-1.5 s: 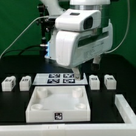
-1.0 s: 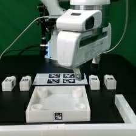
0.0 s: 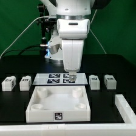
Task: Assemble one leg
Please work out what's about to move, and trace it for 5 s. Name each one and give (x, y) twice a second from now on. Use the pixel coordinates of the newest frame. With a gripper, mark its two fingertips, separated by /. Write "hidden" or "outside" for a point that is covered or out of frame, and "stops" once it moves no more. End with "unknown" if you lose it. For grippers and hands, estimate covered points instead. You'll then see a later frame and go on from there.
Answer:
white square tabletop: (59, 103) (59, 103) (59, 103) (58, 104) (57, 105) (62, 107) (83, 110) (92, 111) stops
gripper: (71, 80)/(72, 71) (63, 92)/(64, 82) (62, 97)/(64, 88) (63, 93)/(63, 92) (63, 93)/(63, 92) (68, 94)/(68, 94) (87, 98)/(87, 97) (91, 98)/(91, 97) (91, 100)/(90, 94) (92, 103)/(90, 92) (89, 99)/(88, 88)

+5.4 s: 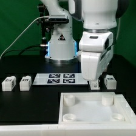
gripper: (97, 87)/(103, 78) (107, 82)/(124, 77) (109, 82)/(129, 79) (107, 81)/(127, 78) (104, 77)/(124, 75) (105, 79)/(124, 77) (105, 80)/(123, 78) (107, 80)/(121, 79) (114, 79)/(115, 79) (114, 79)/(114, 79) (111, 80)/(118, 79)

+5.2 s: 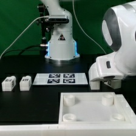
white table leg with markers: (113, 81) (113, 81) (112, 81) (112, 81) (111, 81) (110, 68) (106, 49) (106, 48) (106, 55) (109, 62) (115, 71)
gripper: (108, 80)/(121, 79) (106, 81)/(123, 80) (109, 81)/(120, 80) (110, 81)/(118, 80) (110, 81)/(118, 80) (107, 67)/(116, 65) (101, 41)/(111, 40) (101, 39)/(112, 37) (97, 45)/(110, 44) (98, 47)/(111, 46) (106, 59)/(118, 58)

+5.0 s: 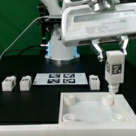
white table leg with markers: (115, 71) (115, 81) (117, 91) (118, 99) (118, 102) stops
gripper: (106, 59)/(118, 58) (105, 69)/(118, 68) (109, 80)/(121, 78) (109, 88)/(121, 86) (110, 92)/(122, 90) (109, 93)/(121, 91) (102, 94)/(128, 90) (101, 94)/(129, 90) (103, 86)/(130, 82) (105, 89)/(132, 83) (104, 92)/(132, 86)

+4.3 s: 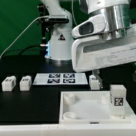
gripper: (106, 86)/(133, 81) (104, 92)/(132, 86) (105, 92)/(133, 88) (102, 101)/(131, 97) (110, 100)/(123, 100) (110, 100)/(122, 101) (116, 99)/(120, 104) (114, 95)/(127, 103) (109, 93)/outside (105, 97)/(134, 95) (113, 96)/(126, 97)

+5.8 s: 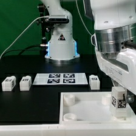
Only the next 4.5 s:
white table leg with markers: (119, 103) (118, 104) (118, 104) (117, 104) (117, 105) (118, 106) (119, 106) stops
gripper: (121, 95)/(127, 100) (110, 93)/(133, 98) (107, 96)/(135, 96) (105, 98)/(126, 95) (109, 96)/(122, 97) (112, 96)/(120, 100) (116, 95)/(119, 101) (113, 95)/(135, 102) (107, 98)/outside (108, 100)/(132, 99)

